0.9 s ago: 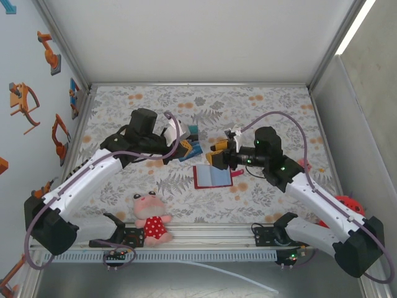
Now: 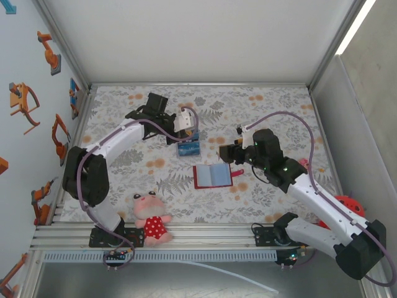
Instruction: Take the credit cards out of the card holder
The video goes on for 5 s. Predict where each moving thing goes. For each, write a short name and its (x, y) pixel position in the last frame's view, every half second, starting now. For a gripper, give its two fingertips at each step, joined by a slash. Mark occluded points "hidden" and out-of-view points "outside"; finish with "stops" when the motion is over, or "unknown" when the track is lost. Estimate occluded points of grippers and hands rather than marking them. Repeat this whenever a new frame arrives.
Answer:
blue credit card: (188, 137) (188, 141) (189, 141) (189, 143) (189, 145) stops
robot's left gripper: (191, 135)/(191, 135) (192, 138)/(192, 138) (191, 140)/(191, 140) (192, 140)/(192, 140) (192, 140)/(192, 144) (191, 134)/(192, 141) (178, 123)/(185, 139) (148, 126)/(167, 141) (122, 137)/(146, 142) (103, 138)/(128, 136) (108, 135)/(130, 134)
robot's right gripper: (221, 147)/(235, 143) (221, 148)/(236, 145) (222, 148)/(236, 145) (222, 148)/(236, 145) (221, 148)/(236, 145) (221, 146)/(235, 144) (225, 144)/(240, 142) (238, 144)/(261, 144) (249, 148)/(273, 150) (263, 142)/(288, 146) (280, 138)/(304, 145)

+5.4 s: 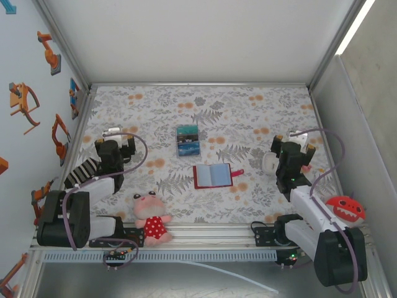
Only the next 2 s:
robot's left gripper: (105, 139)/(127, 136) (110, 145)/(131, 143) (111, 138)/(132, 137) stops
robot's right gripper: (284, 138)/(307, 146) (285, 139)/(307, 147) (285, 143)/(306, 151) (277, 142)/(298, 149) (267, 137)/(287, 139)

